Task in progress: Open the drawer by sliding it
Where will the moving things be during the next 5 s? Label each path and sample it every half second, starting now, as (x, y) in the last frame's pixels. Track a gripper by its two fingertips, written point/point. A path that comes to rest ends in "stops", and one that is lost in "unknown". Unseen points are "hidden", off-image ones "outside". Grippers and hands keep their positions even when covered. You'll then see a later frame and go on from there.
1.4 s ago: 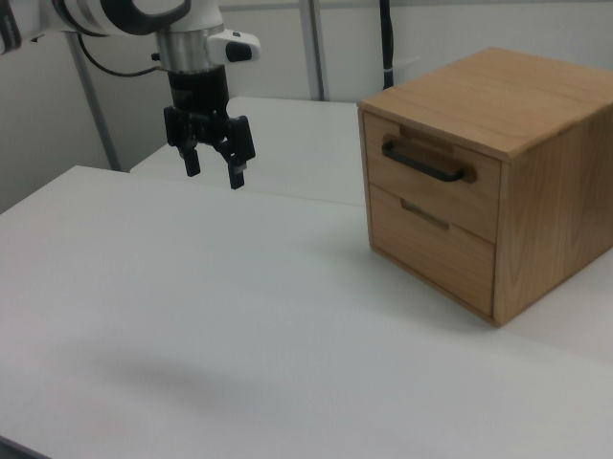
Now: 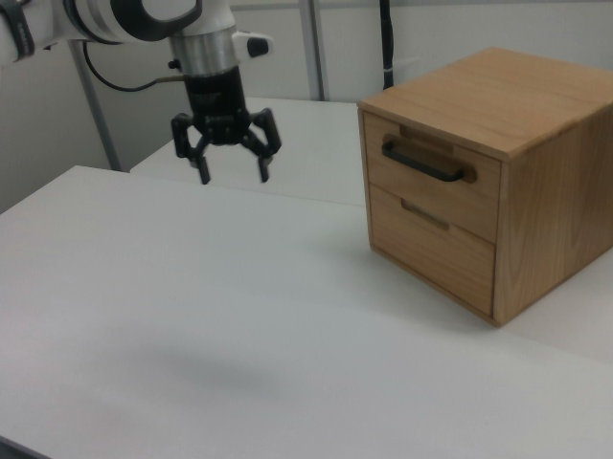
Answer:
wooden drawer with black handle: (475, 155) (475, 155) (475, 155) (474, 156) (466, 160) (458, 165) (433, 177) (399, 193) (381, 201) stops
black robot gripper: (205, 183)/(264, 181) (269, 179)/(316, 166) (333, 175)/(368, 151) (385, 173)/(408, 142) (382, 177)/(399, 156) (379, 180)/(389, 169) (345, 187)/(358, 175) (292, 196)/(315, 178) (224, 187)/(262, 172) (156, 174)/(206, 171) (128, 187)/(173, 192)

